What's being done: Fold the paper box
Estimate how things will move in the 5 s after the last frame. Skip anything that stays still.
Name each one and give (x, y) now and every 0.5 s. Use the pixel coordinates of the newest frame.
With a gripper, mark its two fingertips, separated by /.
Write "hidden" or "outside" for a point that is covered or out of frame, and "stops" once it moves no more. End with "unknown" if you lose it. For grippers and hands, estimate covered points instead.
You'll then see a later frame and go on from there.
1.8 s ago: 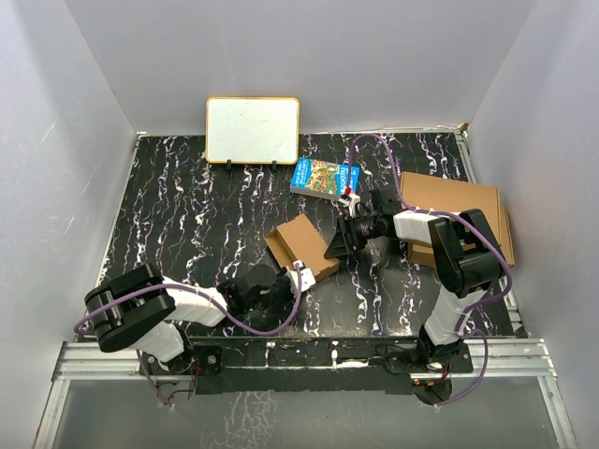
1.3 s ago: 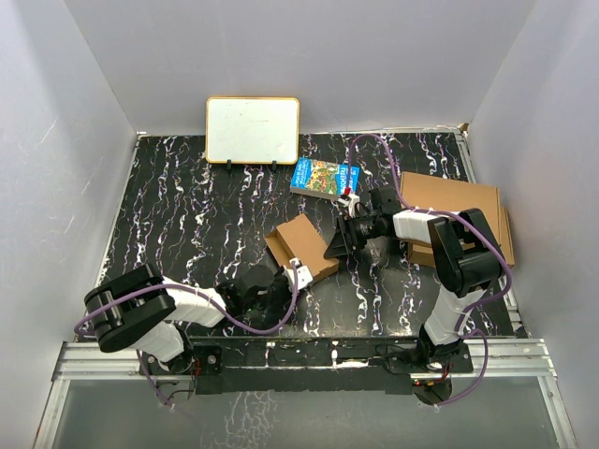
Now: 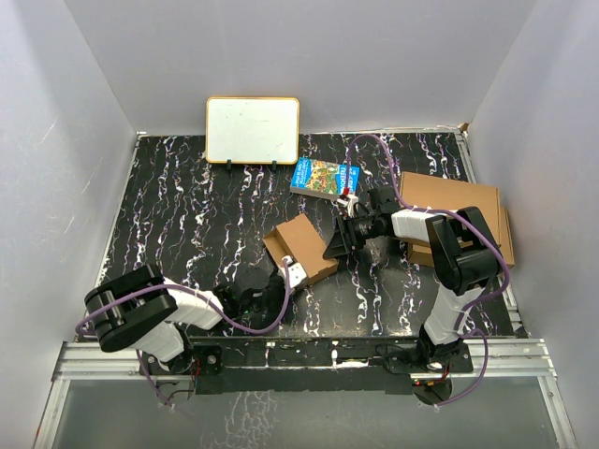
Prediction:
robot's left gripper: (303, 285)/(304, 286) (303, 285)/(304, 287) (302, 285)/(303, 287) (302, 285)/(302, 287) (302, 285)/(303, 286) (303, 283)/(304, 284) (305, 279)/(306, 280) (304, 274)/(309, 280) (291, 254)/(310, 266) (246, 240)/(268, 229) (258, 247)/(273, 229)

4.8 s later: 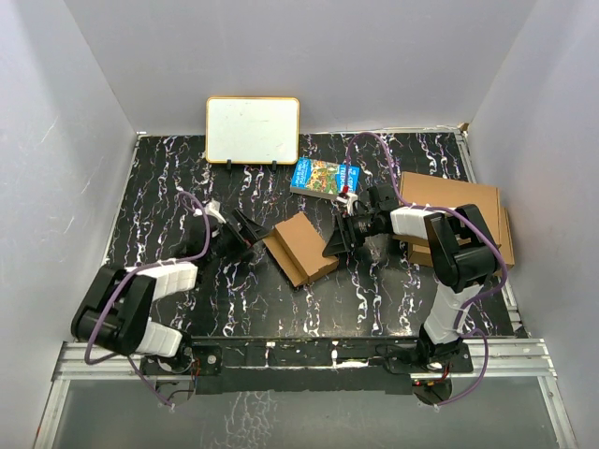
robot's left gripper: (253, 247)/(270, 230) (263, 240)/(277, 223) (267, 238)/(279, 224) (271, 236)/(279, 228) (273, 232)/(280, 226) (268, 235)/(280, 226) (266, 236)/(280, 226) (269, 234)/(279, 227) (275, 229)/(279, 226) (270, 230)/(281, 224) (270, 244)/(284, 238)

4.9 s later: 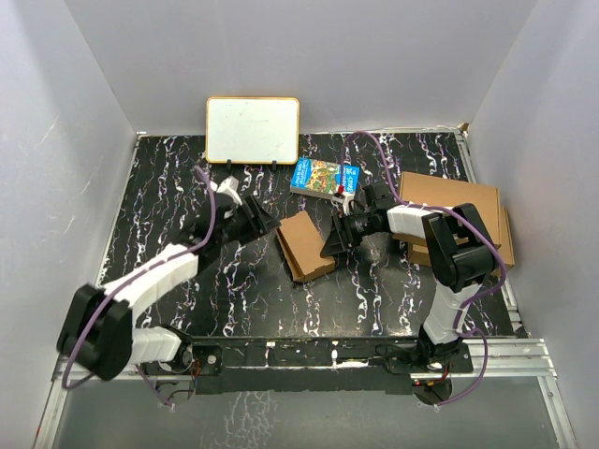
robot's left gripper: (266, 230)/(280, 223) (281, 282)/(300, 276) (289, 281)/(306, 272) (297, 278)/(308, 272) (302, 276)/(307, 273) (304, 276)/(309, 273) (305, 276)/(311, 274) (272, 257)/(292, 248) (258, 241)/(274, 231) (268, 235)/(277, 229) (274, 226)/(275, 225)

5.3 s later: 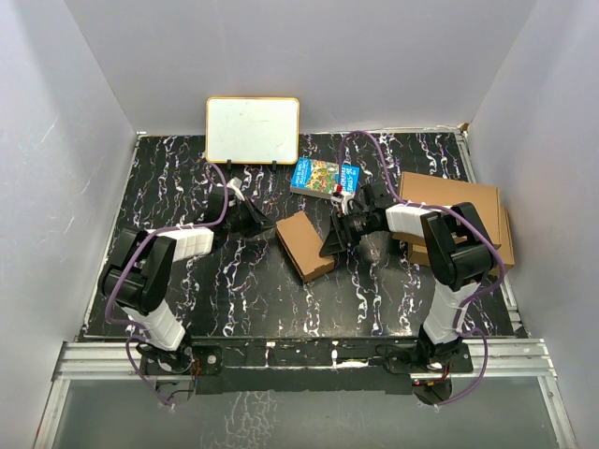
robot's left gripper: (274, 225)/(275, 224) (259, 221)/(264, 218) (281, 277)/(282, 276) (300, 281)/(301, 281) (303, 277)/(304, 277) (299, 283)/(301, 283) (287, 274)/(288, 273) (278, 282)/(280, 282) (274, 279)/(278, 282) (271, 273)/(283, 272) (281, 278)/(289, 275)
robot's right gripper: (320, 254)/(328, 250) (327, 245)/(337, 232) (346, 252)/(346, 250) (339, 257)/(339, 255) (335, 260)/(335, 259) (331, 266)/(331, 264) (328, 279)/(328, 275) (330, 279)/(330, 275) (328, 280)/(328, 276) (327, 280)/(326, 275) (323, 281)/(323, 277)

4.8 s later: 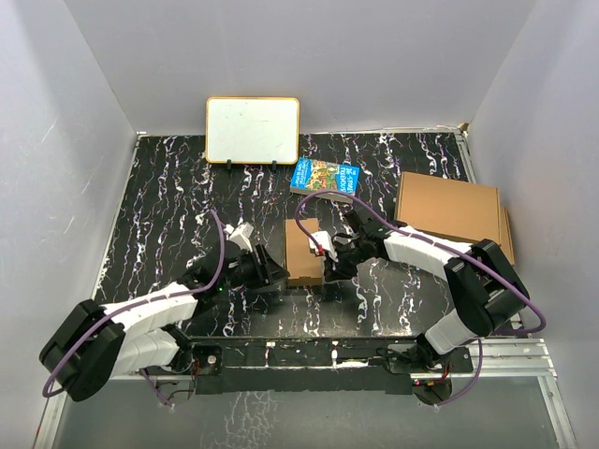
small brown cardboard box: (303, 253) (303, 253) (304, 253) (305, 252) (304, 252) (304, 251) (307, 246) (310, 243) (314, 239) (321, 235) (321, 239)
robot's left gripper: (279, 276)/(289, 273) (284, 278)/(291, 276) (288, 279)/(291, 278) (290, 278)/(293, 277) (274, 262)/(288, 260) (273, 260)/(288, 257) (274, 262)/(289, 257) (276, 265)/(294, 256) (287, 250)/(302, 242) (285, 250)/(294, 246) (301, 244)/(306, 243)
robot's right gripper: (325, 280)/(324, 276) (323, 281)/(323, 278) (323, 282)/(323, 279) (325, 283)/(325, 279) (331, 265)/(334, 242) (315, 248)/(324, 240) (317, 246)/(321, 245) (325, 241)/(328, 240) (330, 242)/(332, 242) (339, 236)/(343, 235) (333, 241)/(335, 240)

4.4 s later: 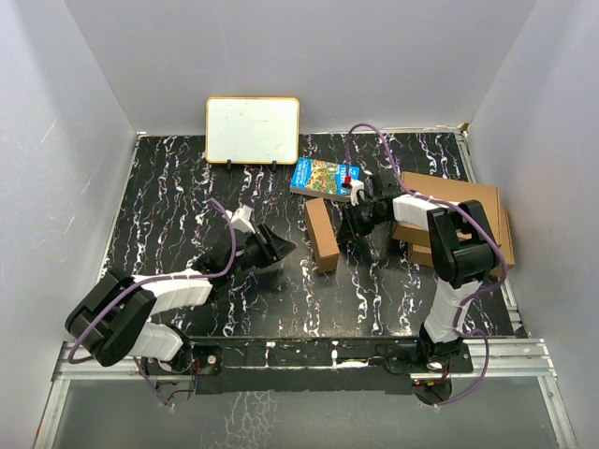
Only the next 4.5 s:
small brown cardboard box: (321, 235) (321, 238) (320, 242) (320, 246) (319, 246) (317, 248) stops
robot's left gripper: (284, 249)/(294, 245) (300, 244)/(305, 242) (299, 253)/(304, 253) (302, 246)/(308, 246) (283, 243)/(299, 243) (282, 253)/(296, 251) (261, 217)/(287, 218) (231, 144)/(267, 150) (231, 150)/(268, 158) (230, 153)/(267, 161)
robot's right gripper: (337, 240)/(341, 238) (335, 238)/(337, 237) (313, 257)/(314, 256) (344, 224)/(348, 221) (342, 223)/(345, 218) (340, 244)/(341, 242) (339, 221)/(349, 199) (363, 129)/(395, 100) (374, 116)/(409, 96) (381, 116)/(417, 96)

